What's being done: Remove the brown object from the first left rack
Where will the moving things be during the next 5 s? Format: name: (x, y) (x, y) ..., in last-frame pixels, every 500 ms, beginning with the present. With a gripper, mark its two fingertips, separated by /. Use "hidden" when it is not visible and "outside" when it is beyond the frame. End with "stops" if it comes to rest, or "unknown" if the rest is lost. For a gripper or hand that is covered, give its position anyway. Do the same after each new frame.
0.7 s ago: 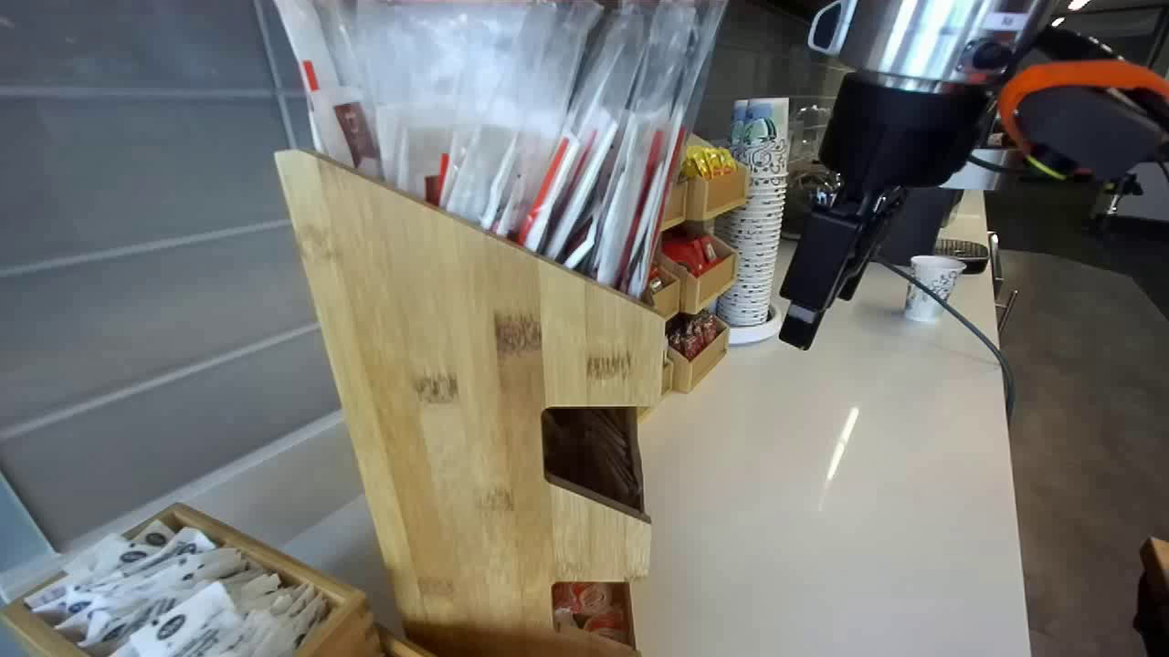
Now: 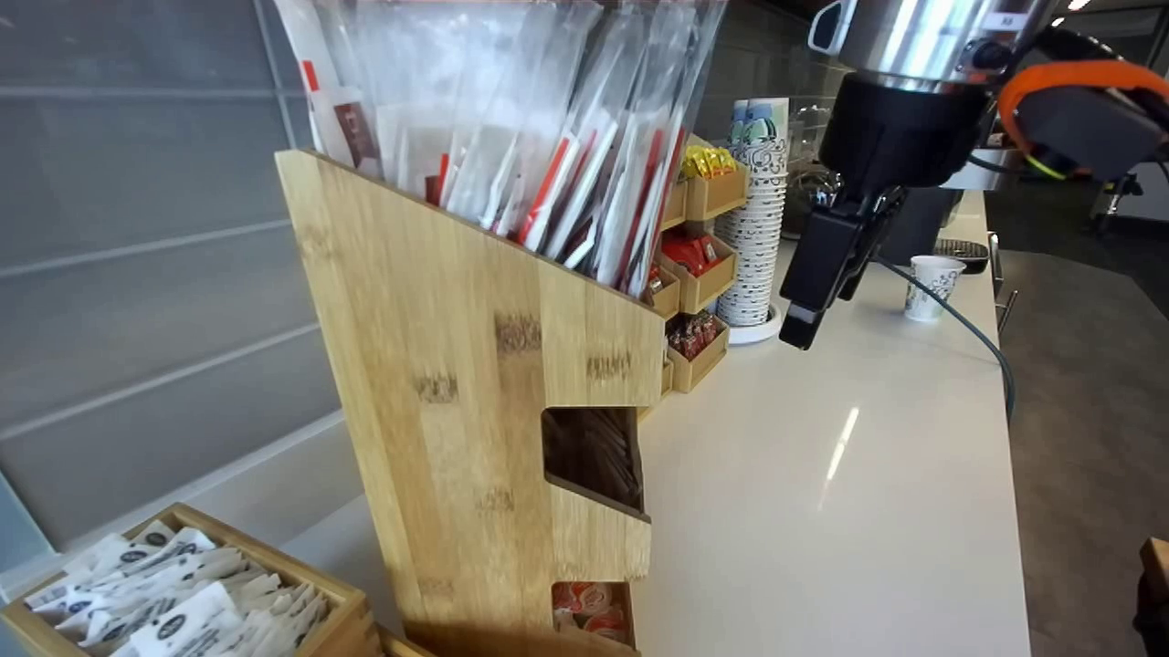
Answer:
gripper: (836, 294)/(793, 337) (815, 311)/(762, 328) (813, 381)/(750, 376) (756, 411)/(681, 381) (735, 427)/(656, 376) (710, 440)/(642, 385) (690, 444)/(639, 399) (694, 444)/(627, 376) (678, 449)/(619, 384) (650, 436)/(619, 401) (644, 444)/(627, 425)

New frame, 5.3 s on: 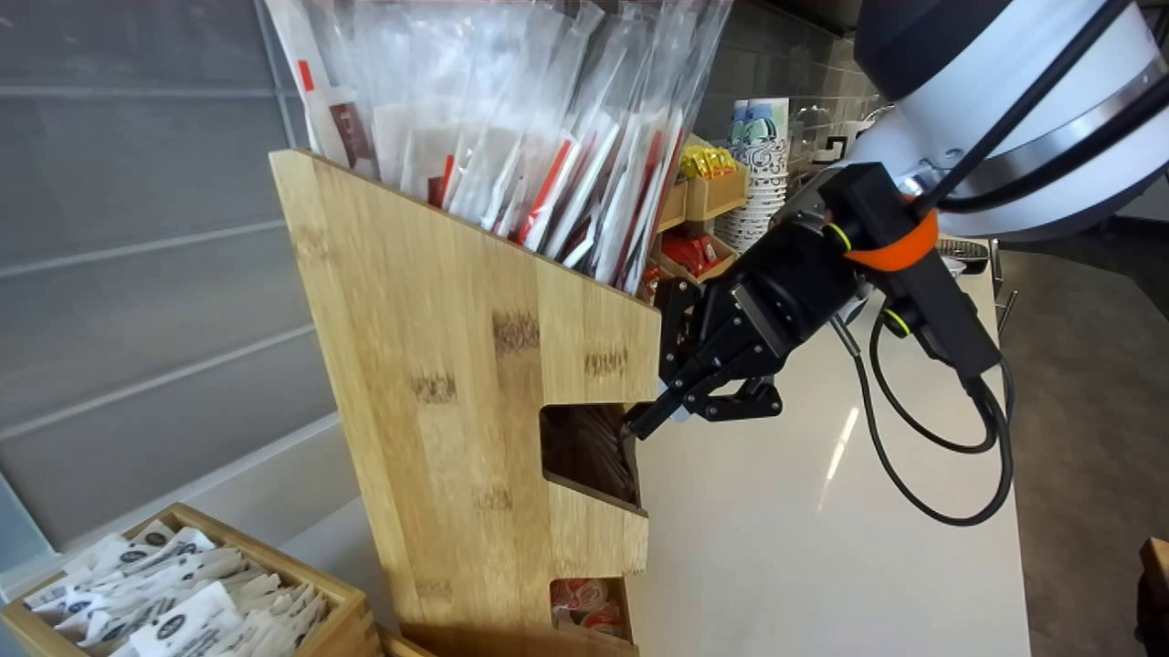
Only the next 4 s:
brown sugar packet: (608, 454) (635, 437) (662, 419) (714, 411) (827, 440) (911, 469) (892, 490) (833, 537) (833, 537)
gripper: (635, 433)/(635, 432) (632, 422)/(631, 421) (650, 392)/(650, 391) (715, 365)/(715, 364) (827, 407)/(826, 406) (909, 442)/(909, 442) (941, 449)/(917, 448) (963, 432)/(894, 433) (963, 414)/(880, 416)

